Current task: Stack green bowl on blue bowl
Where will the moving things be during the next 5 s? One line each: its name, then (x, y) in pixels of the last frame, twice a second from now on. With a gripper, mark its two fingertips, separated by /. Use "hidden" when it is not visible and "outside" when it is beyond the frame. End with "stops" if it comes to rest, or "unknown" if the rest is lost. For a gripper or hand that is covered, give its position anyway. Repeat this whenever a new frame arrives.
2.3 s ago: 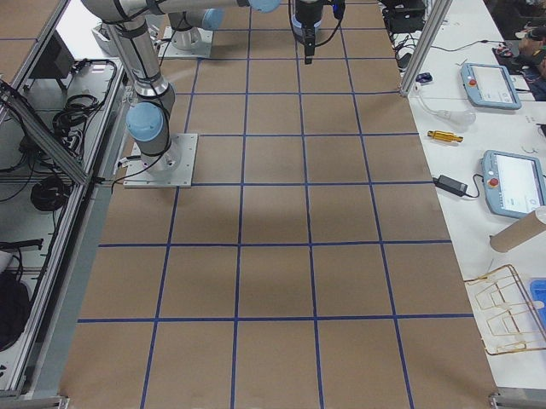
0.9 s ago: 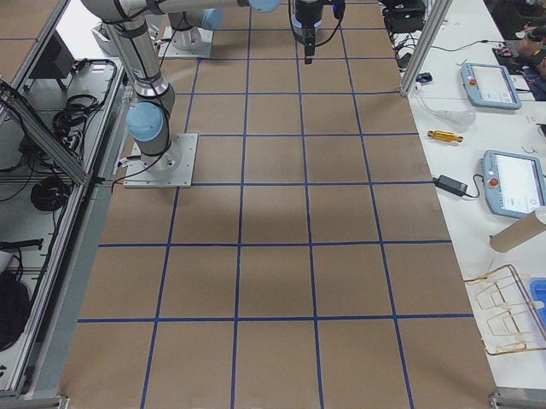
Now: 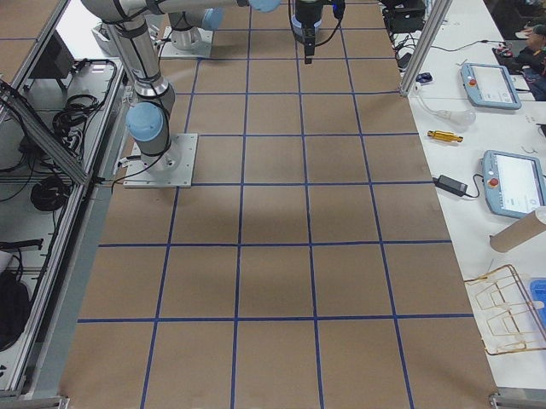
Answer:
robot's left gripper: outside outside outside outside (295, 6)/(294, 6) (292, 14)/(291, 14) (300, 8)/(289, 10) outside outside outside outside

